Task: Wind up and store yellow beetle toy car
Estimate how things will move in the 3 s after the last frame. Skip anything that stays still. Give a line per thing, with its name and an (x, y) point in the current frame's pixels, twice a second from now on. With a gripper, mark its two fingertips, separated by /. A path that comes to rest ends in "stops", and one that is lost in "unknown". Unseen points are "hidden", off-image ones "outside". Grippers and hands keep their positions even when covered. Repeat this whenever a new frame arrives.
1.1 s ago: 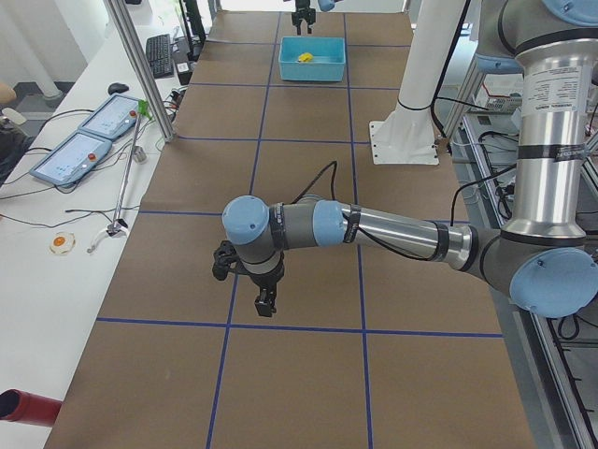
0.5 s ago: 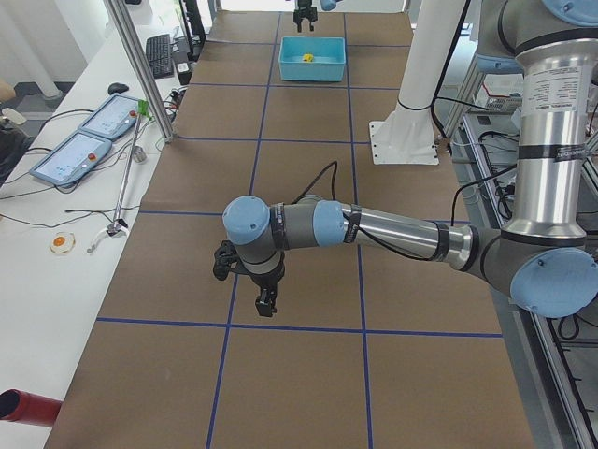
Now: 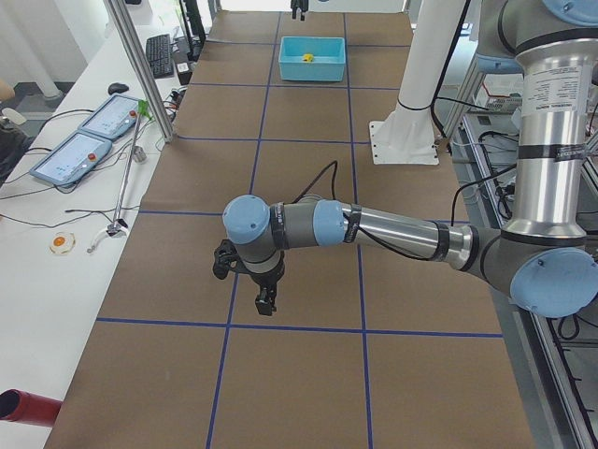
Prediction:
robot's right gripper: (300, 14)/(292, 12) outside outside stops

